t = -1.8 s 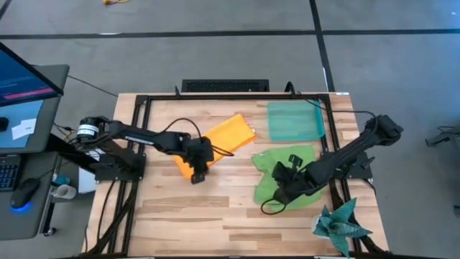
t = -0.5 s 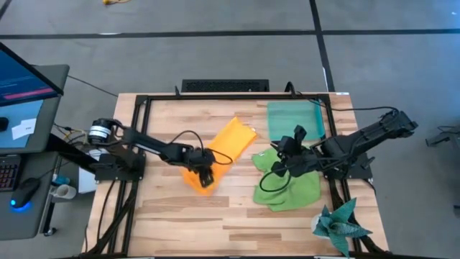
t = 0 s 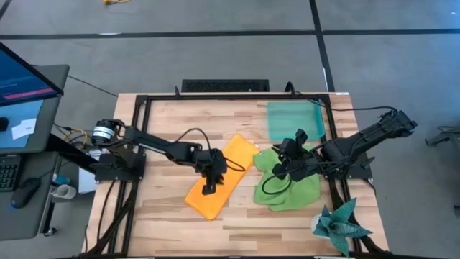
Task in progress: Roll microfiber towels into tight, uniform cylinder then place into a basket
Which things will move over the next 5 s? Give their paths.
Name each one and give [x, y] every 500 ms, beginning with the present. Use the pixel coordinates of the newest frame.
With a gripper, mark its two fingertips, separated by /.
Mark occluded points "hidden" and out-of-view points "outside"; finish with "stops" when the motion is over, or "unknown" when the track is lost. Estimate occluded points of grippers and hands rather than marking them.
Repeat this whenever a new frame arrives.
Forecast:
orange microfiber towel: [223, 176] [223, 176] [224, 163] [219, 157] stops
robot's left gripper: [225, 178]/[224, 182] [225, 157]/[225, 160] [219, 142]/[220, 145] [208, 138]/[210, 141] [202, 138]/[204, 142] [197, 167]/[198, 171] [197, 185]/[197, 189] [197, 183]/[197, 191] [204, 190]/[203, 199] [205, 189]/[204, 197] [205, 188]/[204, 195]
robot's right gripper: [272, 148]/[273, 145] [272, 148]/[273, 145] [271, 148]/[273, 145] [271, 148]/[273, 145] [269, 148]/[271, 146] [253, 157]/[254, 154] [236, 175]/[237, 171] [229, 181]/[230, 174] [226, 198]/[224, 188] [227, 199]/[224, 189] [228, 194]/[227, 185]

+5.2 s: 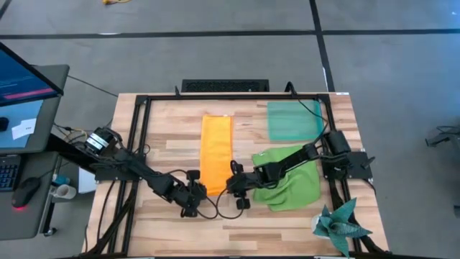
orange microfiber towel: [216, 155] [219, 160] [220, 165] [219, 164] [220, 160] [220, 159] stops
robot's left gripper: [204, 190]/[204, 194] [206, 195]/[206, 195] [206, 199]/[206, 199] [203, 195]/[203, 195] [199, 172]/[199, 172] [204, 157]/[204, 157] [204, 151]/[204, 151] [205, 148]/[205, 148] [206, 147]/[206, 148] [205, 145]/[206, 149] [204, 153]/[205, 157]
robot's right gripper: [228, 192]/[227, 187] [231, 197]/[231, 196] [233, 197]/[233, 196] [233, 194]/[233, 193] [230, 173]/[230, 173] [231, 162]/[231, 161] [228, 154]/[228, 154] [229, 149]/[229, 149] [229, 148]/[229, 147] [229, 145]/[229, 144] [228, 146]/[229, 142]

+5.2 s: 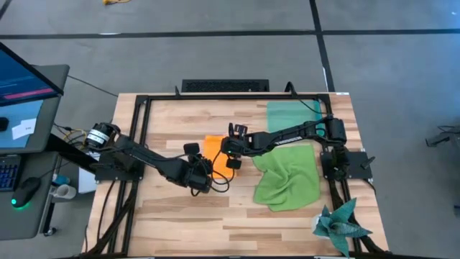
robot's left gripper: [204, 157]/[205, 161] [206, 157]/[208, 161] [209, 162]/[210, 167] [208, 165]/[209, 168] [208, 168]/[208, 172] [209, 167]/[209, 170] [213, 173]/[213, 177] [211, 175]/[212, 178] [205, 178]/[206, 181] [207, 185]/[208, 189] [208, 182]/[209, 190]
robot's right gripper: [228, 147]/[230, 141] [240, 152]/[241, 145] [233, 170]/[234, 164] [226, 172]/[226, 172] [230, 173]/[230, 173] [230, 173]/[230, 173] [229, 173]/[230, 172] [231, 174]/[231, 173] [238, 171]/[238, 170] [241, 185]/[241, 184] [234, 182]/[234, 178]

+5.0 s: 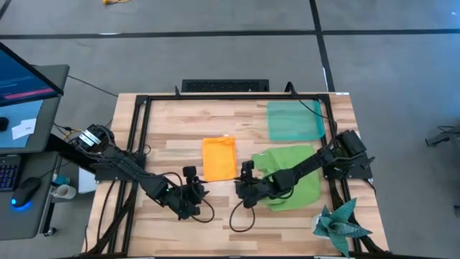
orange microfiber towel: [219, 159] [219, 159] [219, 159] [219, 159] [220, 159] [221, 162] [223, 170] [224, 174] [224, 172] [223, 173] [222, 175]
robot's left gripper: [208, 182]/[209, 190] [208, 179]/[209, 187] [209, 176]/[210, 183] [209, 173]/[210, 180] [208, 171]/[209, 178] [208, 177]/[208, 177] [210, 187]/[210, 187] [210, 199]/[210, 199] [210, 191]/[210, 191] [208, 187]/[208, 187] [205, 198]/[205, 198]
robot's right gripper: [234, 182]/[234, 178] [234, 185]/[233, 177] [233, 181]/[233, 173] [233, 180]/[233, 171] [233, 179]/[233, 171] [234, 177]/[234, 176] [236, 184]/[236, 184] [237, 195]/[237, 194] [237, 188]/[237, 188] [235, 186]/[235, 185] [234, 195]/[234, 195]

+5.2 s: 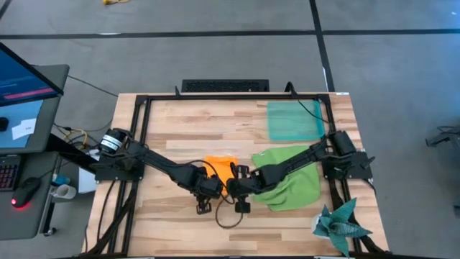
robot's left gripper: [205, 196]/[205, 196] [205, 194]/[205, 194] [201, 190]/[201, 195] [201, 200]/[201, 206] [211, 200]/[211, 205] [214, 191]/[214, 196] [211, 184]/[212, 188] stops
robot's right gripper: [232, 191]/[232, 190] [232, 189]/[233, 189] [233, 190]/[233, 190] [233, 190]/[233, 190] [233, 190]/[233, 189] [233, 190]/[233, 189] [233, 190]/[233, 190] [233, 192]/[234, 190] [235, 191]/[236, 186] [233, 200]/[233, 194] [227, 200]/[227, 194]

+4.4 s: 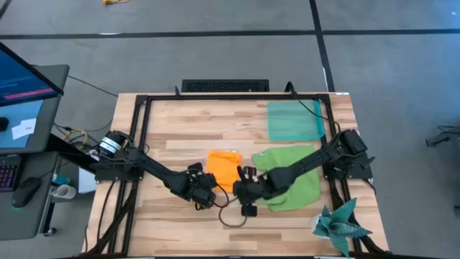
robot's left gripper: [209, 181]/[210, 185] [209, 182]/[210, 186] [209, 182]/[210, 186] [209, 182]/[210, 186] [209, 182]/[210, 187] [208, 180]/[210, 187] [207, 179]/[208, 187] [203, 185]/[204, 194] [208, 186]/[208, 194] stops
robot's right gripper: [237, 195]/[237, 189] [228, 202]/[227, 196] [228, 195]/[228, 190] [227, 190]/[228, 184] [231, 184]/[232, 179] stops

